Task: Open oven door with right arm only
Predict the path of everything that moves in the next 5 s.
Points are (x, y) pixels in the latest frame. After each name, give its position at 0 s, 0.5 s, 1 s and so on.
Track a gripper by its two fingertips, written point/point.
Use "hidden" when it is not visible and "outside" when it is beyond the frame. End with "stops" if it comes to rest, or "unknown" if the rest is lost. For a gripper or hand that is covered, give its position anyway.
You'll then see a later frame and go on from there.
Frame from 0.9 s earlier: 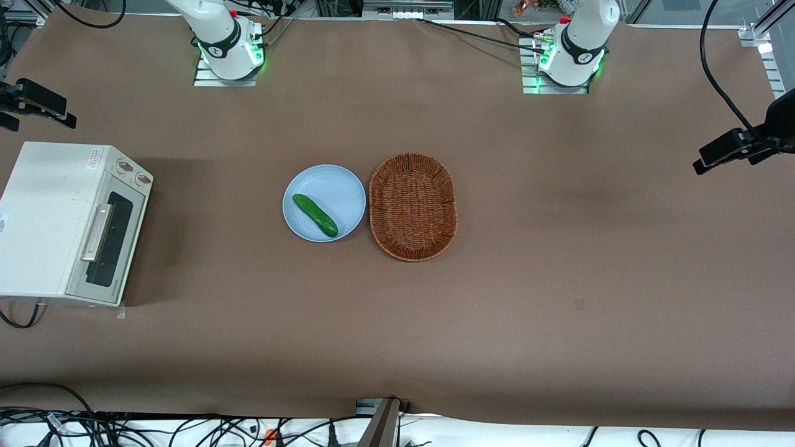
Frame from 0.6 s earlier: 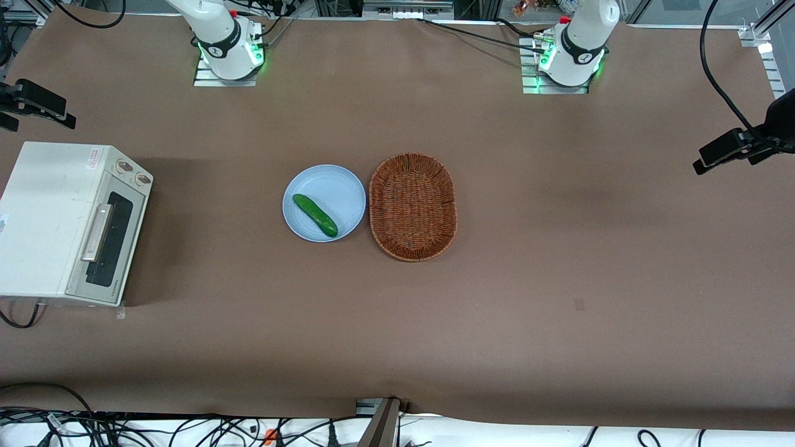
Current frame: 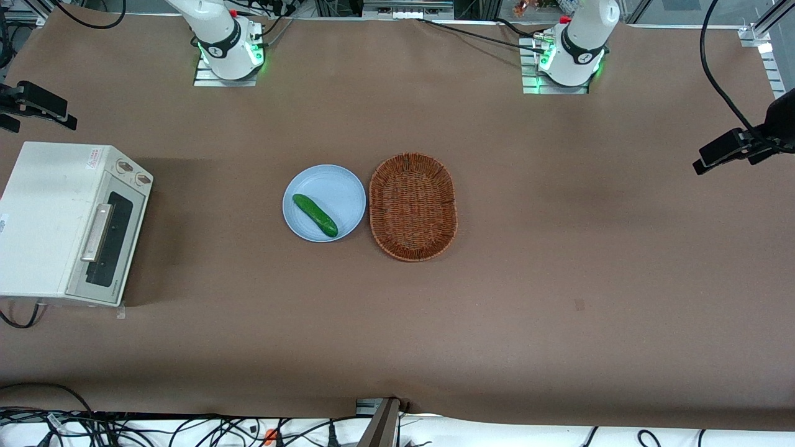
gripper: (21, 128)/(73, 126) (25, 129)/(76, 127) (28, 129)/(79, 127) (35, 133)/(85, 130) (96, 153)/(123, 150) (126, 176)/(128, 176) (122, 192)/(122, 192) (101, 201)/(101, 201) (94, 210)/(94, 210) (94, 214)/(94, 214) (98, 216)/(99, 216)

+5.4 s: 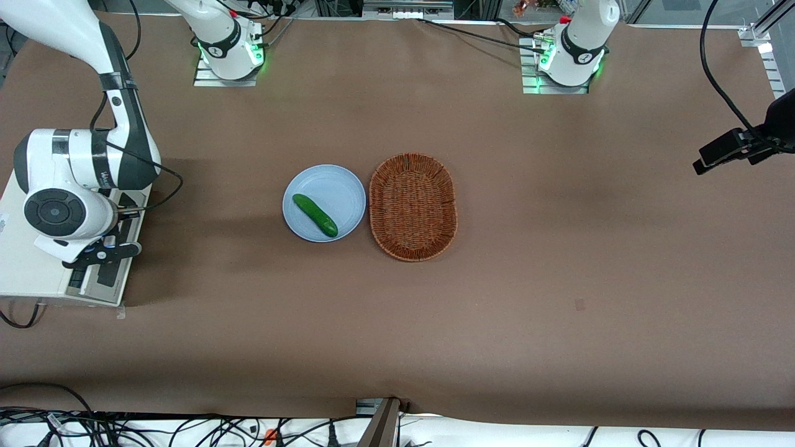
toaster oven door: (116, 241) (122, 241) (131, 242) (147, 246) (157, 249) stops
gripper: (112, 217)/(112, 217) (123, 219)/(123, 219) (148, 225)/(149, 225) (177, 233)/(177, 233) (195, 241)/(196, 241) (198, 242)/(199, 242) (199, 238)/(199, 238) (203, 237)/(203, 237) (180, 235)/(183, 236) (131, 205)/(163, 200) (72, 152)/(117, 146)

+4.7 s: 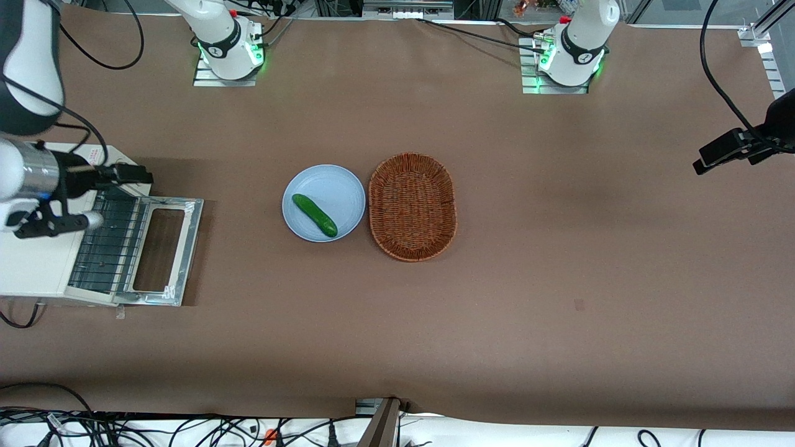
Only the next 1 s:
gripper: (111, 186)/(150, 180) (59, 140)/(106, 134) (36, 111)/(87, 107)

